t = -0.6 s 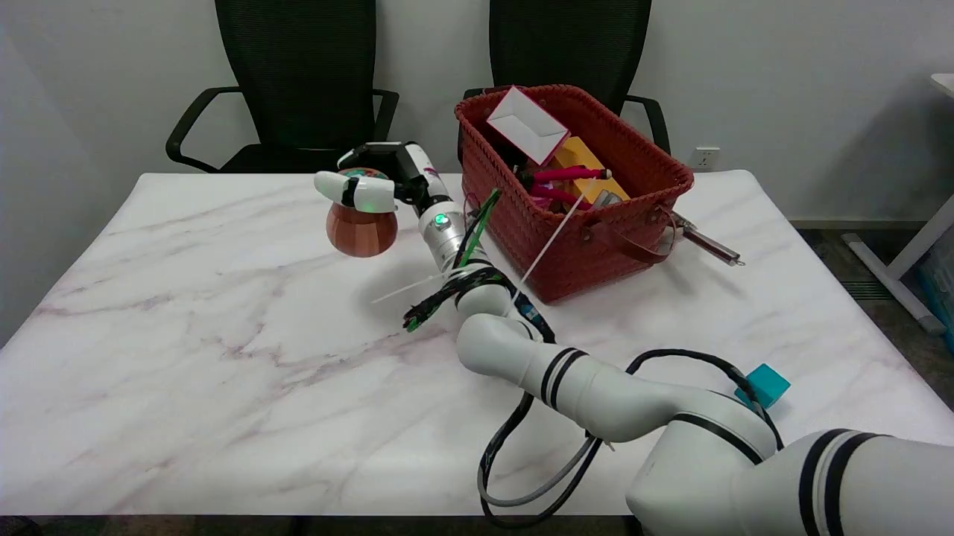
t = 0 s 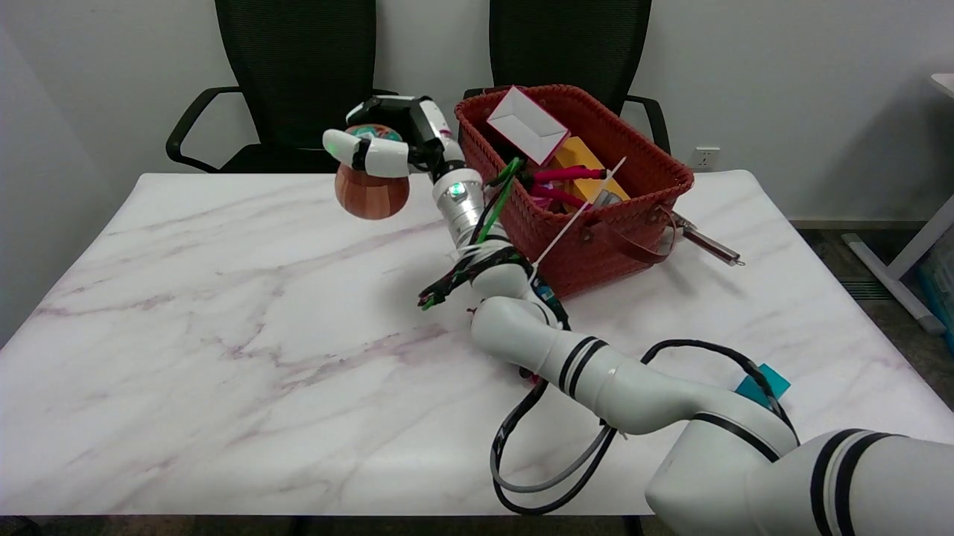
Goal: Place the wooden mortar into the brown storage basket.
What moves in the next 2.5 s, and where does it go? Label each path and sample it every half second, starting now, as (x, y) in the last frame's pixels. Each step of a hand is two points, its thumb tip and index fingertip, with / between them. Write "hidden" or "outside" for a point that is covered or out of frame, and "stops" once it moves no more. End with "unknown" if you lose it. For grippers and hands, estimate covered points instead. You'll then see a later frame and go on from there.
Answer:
brown wooden mortar: (373, 173) (423, 127) (473, 80) (513, 99) (553, 118) hidden
white robot hand: (326, 138)/(349, 119) (379, 89)/(402, 68) (431, 39)/(455, 18) (471, 62)/(494, 43) (511, 85)/(534, 69) (535, 118)/(587, 26)

